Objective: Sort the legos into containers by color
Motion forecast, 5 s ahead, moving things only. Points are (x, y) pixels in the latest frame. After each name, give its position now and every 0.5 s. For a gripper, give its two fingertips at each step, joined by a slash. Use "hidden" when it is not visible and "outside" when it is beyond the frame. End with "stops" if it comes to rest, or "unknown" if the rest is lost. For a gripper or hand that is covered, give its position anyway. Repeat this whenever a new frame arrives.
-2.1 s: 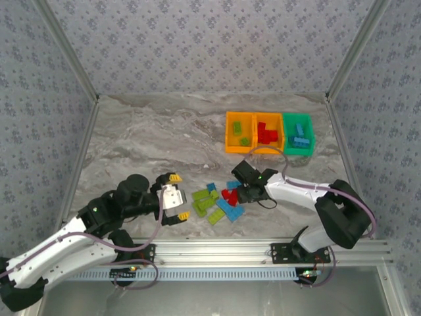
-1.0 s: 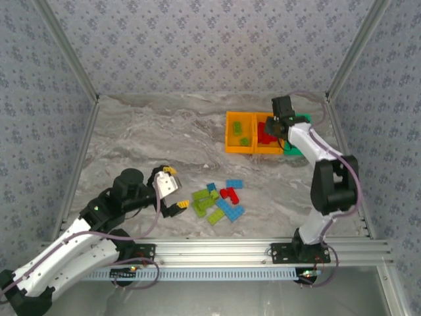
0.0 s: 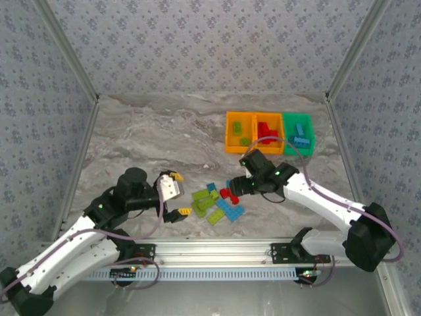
long red lego brick: (233, 196) (233, 196) hidden hidden (272, 129) (271, 127) (270, 125) stops
robot's left gripper: (183, 182)/(191, 208) (187, 191)/(191, 218) (184, 187)/(190, 214) (170, 171)/(186, 192) (170, 170)/(186, 191) (169, 169)/(187, 187) (185, 175)/(202, 183) (207, 190)/(216, 198) (211, 193)/(217, 199) (214, 190)/(219, 195) (236, 136)/(241, 140)
robot's right gripper: (235, 188)/(253, 185) (229, 198)/(240, 196) (235, 192)/(241, 191) (273, 134)/(280, 136) (273, 119)/(282, 121) (269, 118)/(285, 121) (241, 182)/(262, 180) (245, 192)/(267, 190) (248, 194)/(270, 193) (250, 194)/(272, 193) (255, 187)/(277, 187)

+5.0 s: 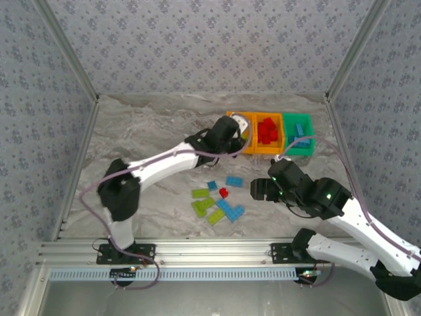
long blue lego brick: (234, 181) (234, 181) (234, 181) (235, 179) (237, 177) (255, 163) (298, 134) (294, 133) stops
robot's left gripper: (235, 137)/(241, 140) (238, 123)/(247, 129) (213, 143)/(224, 155) (179, 186)/(185, 215) (186, 197)/(186, 226) (188, 191)/(192, 221) (183, 177)/(195, 201) (179, 176)/(193, 197) (183, 180)/(192, 205) (186, 184)/(193, 210) (186, 185)/(193, 211)
robot's right gripper: (255, 187)/(277, 187) (260, 187)/(282, 188) (246, 192)/(268, 189) (233, 191)/(250, 181) (235, 185)/(242, 181) (246, 177)/(253, 175) (299, 140)/(306, 143) (293, 127)/(305, 132) (247, 161)/(262, 162) (206, 189)/(224, 184) (207, 184)/(217, 182)

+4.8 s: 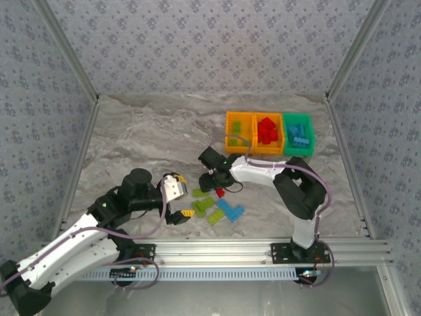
long blue lego brick: (236, 213) (236, 213) (236, 213) (236, 213) (236, 213) (236, 213) (236, 213) (236, 213) (244, 209) (261, 185) (280, 157)
robot's left gripper: (186, 185)/(193, 211) (186, 185)/(193, 211) (191, 175)/(202, 198) (203, 150)/(224, 162) (197, 154)/(218, 165) (198, 169)/(206, 196) (198, 180)/(201, 208) (199, 183)/(201, 211) (200, 185)/(201, 213) (200, 180)/(204, 208) (191, 163)/(202, 190)
robot's right gripper: (205, 187)/(219, 183) (210, 182)/(218, 180) (253, 147)/(261, 148) (296, 120)/(303, 124) (291, 126)/(303, 133) (255, 185)/(271, 188) (241, 207)/(255, 219) (234, 206)/(244, 216) (243, 206)/(248, 211) (263, 157)/(268, 161) (301, 116)/(306, 121)

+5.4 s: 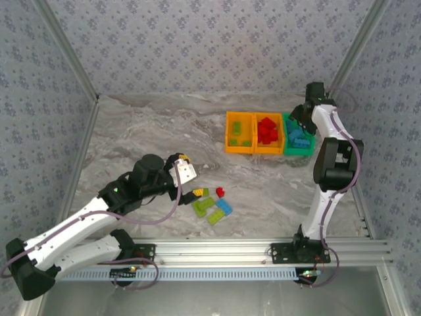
long blue lego brick: (224, 207) (224, 207) (225, 207) (225, 207) (230, 198) hidden hidden (293, 128) stops
robot's left gripper: (190, 163)/(202, 188) (194, 170)/(202, 196) (198, 184)/(200, 211) (197, 184)/(198, 212) (197, 185)/(198, 212) (187, 166)/(196, 194) (185, 164)/(197, 190) (176, 156)/(193, 177) (170, 155)/(192, 160) (191, 187)/(213, 187) (191, 190)/(210, 189)
robot's right gripper: (295, 119)/(307, 128) (270, 142)/(287, 148) (224, 201)/(245, 197) (215, 206)/(232, 203) (227, 198)/(234, 197) (261, 157)/(267, 160) (297, 123)/(302, 126) (291, 132)/(304, 140) (247, 175)/(270, 178) (242, 197)/(267, 198) (249, 196)/(274, 198)

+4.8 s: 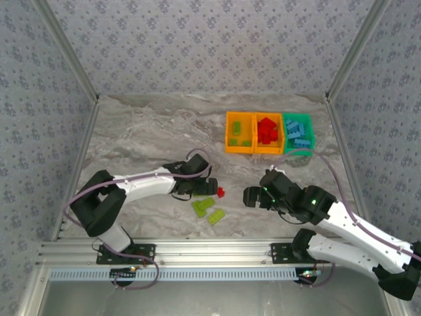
small red lego brick: (220, 192) (220, 192) (220, 192) (220, 192) (220, 192) hidden hidden hidden hidden (273, 142) (273, 142)
long green lego brick: (201, 192) (201, 192) hidden hidden (242, 138) stops
robot's left gripper: (191, 189)/(212, 189) (191, 191)/(206, 191) (196, 176)/(210, 177) (224, 114)/(237, 116) (229, 111)/(247, 114) (183, 129)/(203, 135) (154, 159)/(177, 169) (165, 166)/(185, 180) (195, 179)/(207, 200) (185, 176)/(203, 191) (194, 188)/(208, 202)
robot's right gripper: (248, 196)/(273, 198) (251, 196)/(275, 199) (252, 194)/(277, 198) (256, 191)/(281, 196) (260, 191)/(285, 197) (229, 196)/(253, 195) (212, 195)/(225, 193) (222, 190)/(227, 189) (265, 149)/(270, 150) (267, 127)/(277, 130) (256, 163)/(277, 164)

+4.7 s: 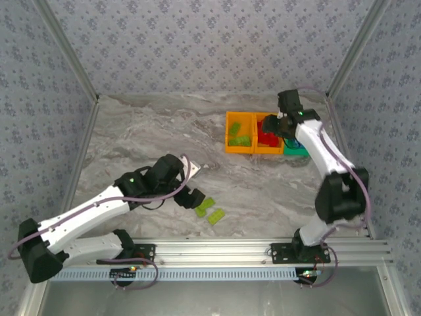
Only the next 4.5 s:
long green lego brick: (207, 203) hidden hidden hidden (240, 131) stops
long green lego brick: (199, 209) (199, 209) (198, 209) (201, 207) (202, 206) (202, 206) (202, 206) (202, 206) (203, 201) (204, 193)
robot's left gripper: (187, 182)/(202, 195) (198, 193)/(211, 207) (202, 200)/(208, 207) (212, 187)/(216, 192) (237, 121)/(242, 125) (236, 119)/(246, 125) (200, 167)/(214, 171) (188, 203)/(202, 198) (193, 209)/(203, 205) (198, 199)/(204, 197)
robot's right gripper: (266, 128)/(280, 132) (261, 183)/(283, 184) (262, 188)/(284, 190) (251, 187)/(271, 189) (259, 186)/(278, 191) (264, 189)/(284, 195) (257, 190)/(276, 195) (254, 192)/(273, 196) (256, 194)/(275, 198) (247, 196)/(264, 198)

